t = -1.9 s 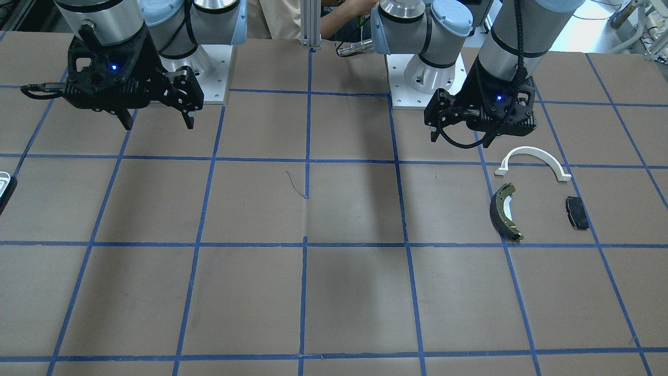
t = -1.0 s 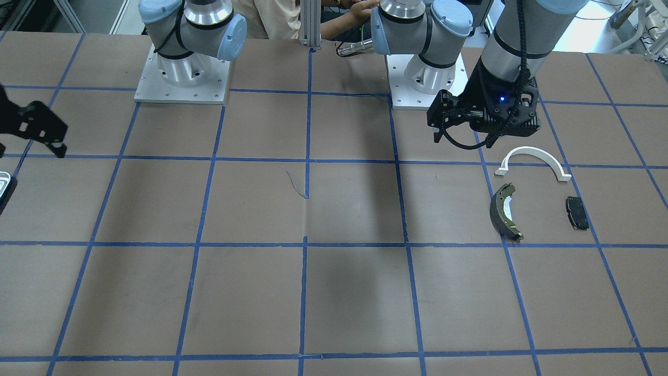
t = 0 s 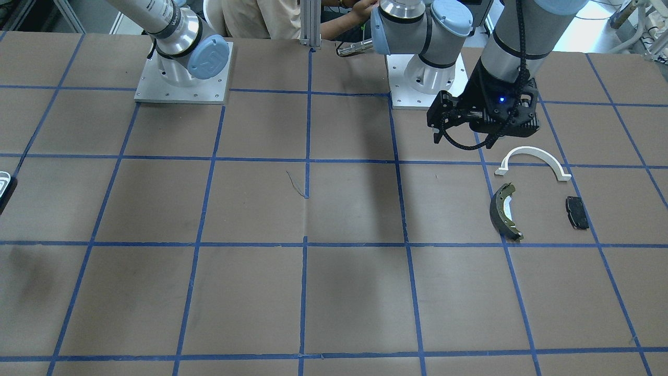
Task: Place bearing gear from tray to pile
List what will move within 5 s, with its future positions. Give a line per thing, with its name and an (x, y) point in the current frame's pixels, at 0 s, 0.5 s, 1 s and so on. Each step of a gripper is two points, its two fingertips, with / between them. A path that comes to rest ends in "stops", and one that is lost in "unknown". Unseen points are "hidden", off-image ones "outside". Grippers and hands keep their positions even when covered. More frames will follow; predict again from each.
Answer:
robot's right gripper: outside outside outside outside outside outside outside (65, 271)/(51, 273) (233, 246)/(222, 246) (332, 209)/(322, 209) (343, 207)/(327, 207)

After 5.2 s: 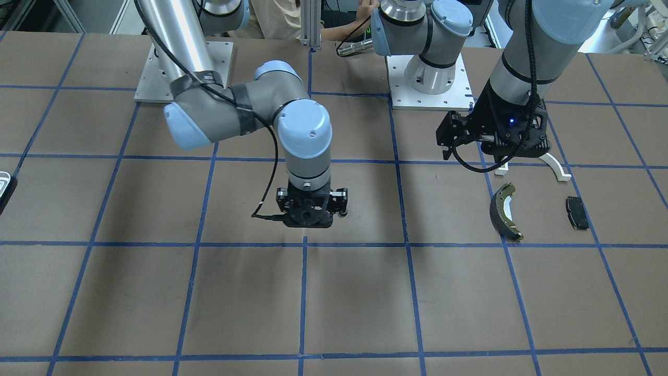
robot's left gripper: (488, 159)/(442, 156) (458, 172)/(414, 168) (401, 192)/(361, 186) (377, 205)/(340, 199) (363, 215)/(328, 208) (358, 217)/(330, 212) (357, 216)/(331, 211) (350, 216)/(339, 214) (360, 225)/(351, 223) (449, 236)/(438, 235) (529, 219)/(519, 219)
robot's right gripper: (324, 216)/(294, 216) (188, 231)/(141, 237) (45, 217)/outside outside outside outside outside outside outside outside outside

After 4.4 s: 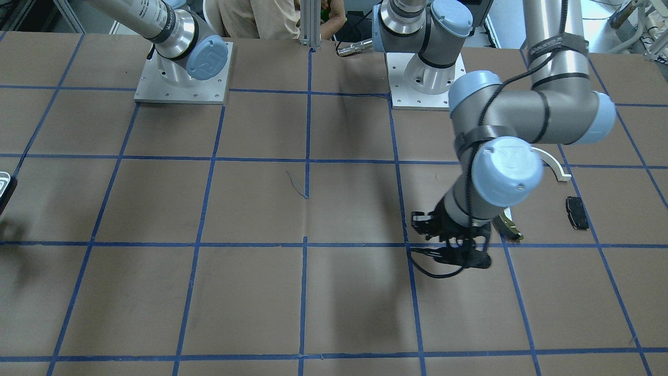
robot's left gripper: (430, 235)/(420, 234) (521, 223)/(511, 222) (546, 214)/(537, 214) (540, 214)/(531, 214) (533, 211)/(524, 211) (532, 212)/(523, 211) (537, 213)/(520, 212) (564, 215)/(528, 213) (571, 222)/(530, 221) (494, 230)/(451, 228) (404, 218)/(363, 214)
robot's right gripper: outside outside outside outside outside (100, 273)/(88, 277) (260, 247)/(250, 249) (347, 201)/(338, 201) (353, 198)/(330, 200) (290, 195)/(244, 196) (220, 156)/(168, 152)

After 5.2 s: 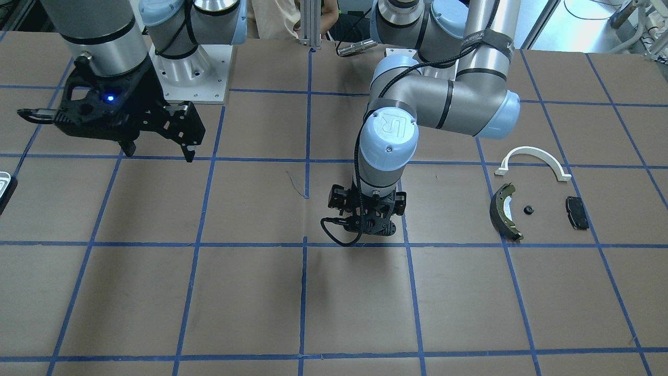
robot's left gripper: (383, 215)/(343, 210) (373, 206)/(338, 203) (367, 207)/(336, 203) (364, 206)/(335, 202) (362, 205)/(337, 202) (360, 206)/(340, 203) (358, 210)/(349, 209) (413, 225)/(403, 225) (524, 220)/(514, 220) (570, 208)/(560, 207) (560, 207)/(551, 206)
robot's right gripper: (191, 157)/(137, 151) (173, 154)/(119, 147) (174, 146)/(121, 140) (175, 139)/(121, 136) stops

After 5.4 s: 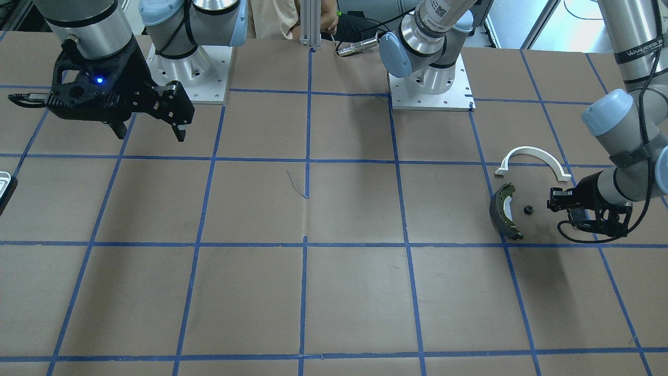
robot's left gripper: (548, 204)/(540, 202) (541, 203)/(533, 202) (539, 204)/(531, 203) (544, 205)/(527, 203) (558, 207)/(529, 203) (563, 202)/(525, 197) (541, 187)/(495, 183) (482, 157)/(434, 152) (467, 135)/(419, 128) stops

